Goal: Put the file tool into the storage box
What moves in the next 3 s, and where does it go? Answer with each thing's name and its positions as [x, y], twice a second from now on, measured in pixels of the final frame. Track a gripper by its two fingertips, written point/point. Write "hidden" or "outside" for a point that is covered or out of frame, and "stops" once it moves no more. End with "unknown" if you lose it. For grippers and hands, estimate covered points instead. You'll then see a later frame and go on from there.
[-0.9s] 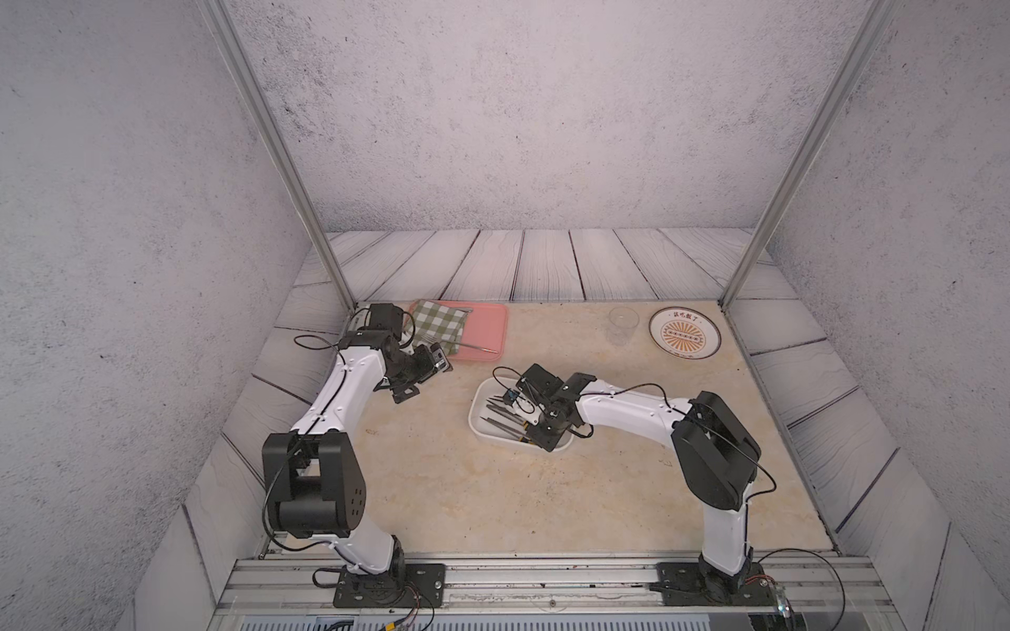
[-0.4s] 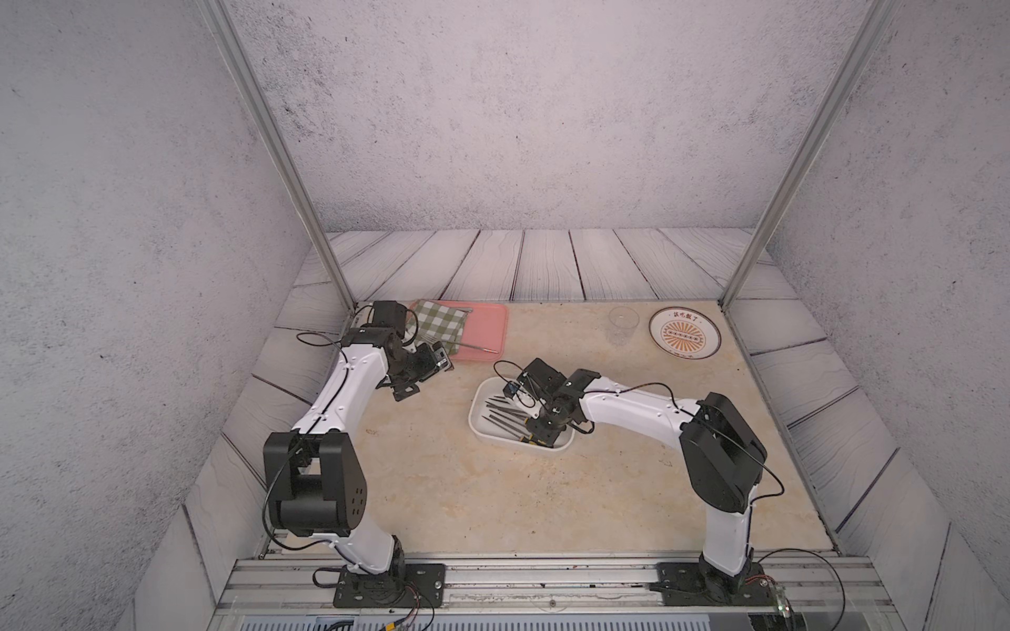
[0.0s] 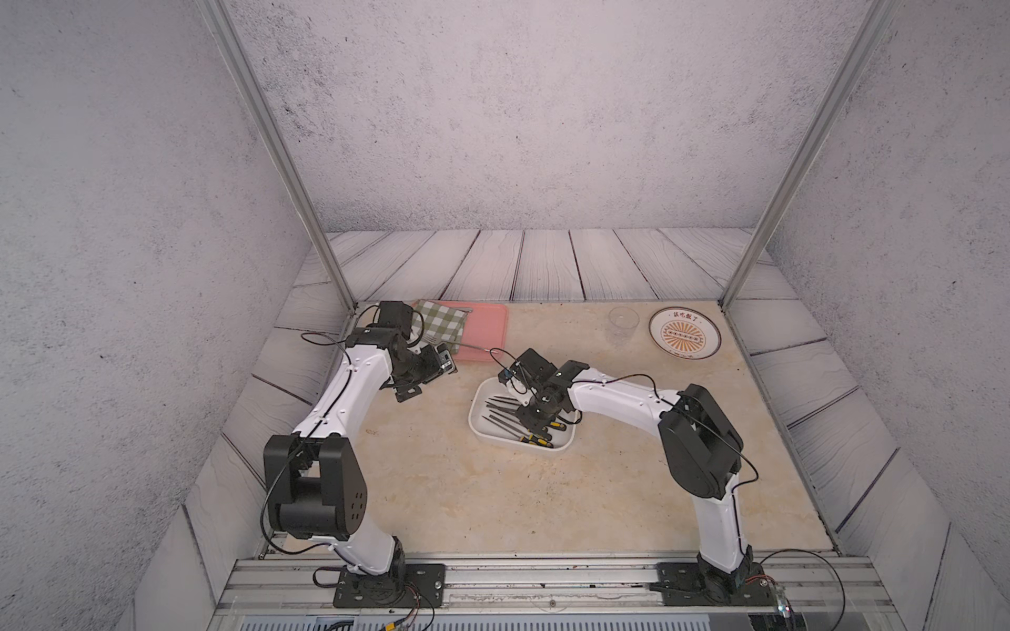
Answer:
left gripper: [431, 388]/[431, 388] [424, 389]/[424, 389] [412, 392]/[412, 392] [402, 414]/[402, 414] stops
right gripper: [533, 428]/[543, 413] [531, 430]/[540, 416] [574, 403]/[589, 396] [656, 420]/[673, 419] [674, 418]/[691, 418] stops

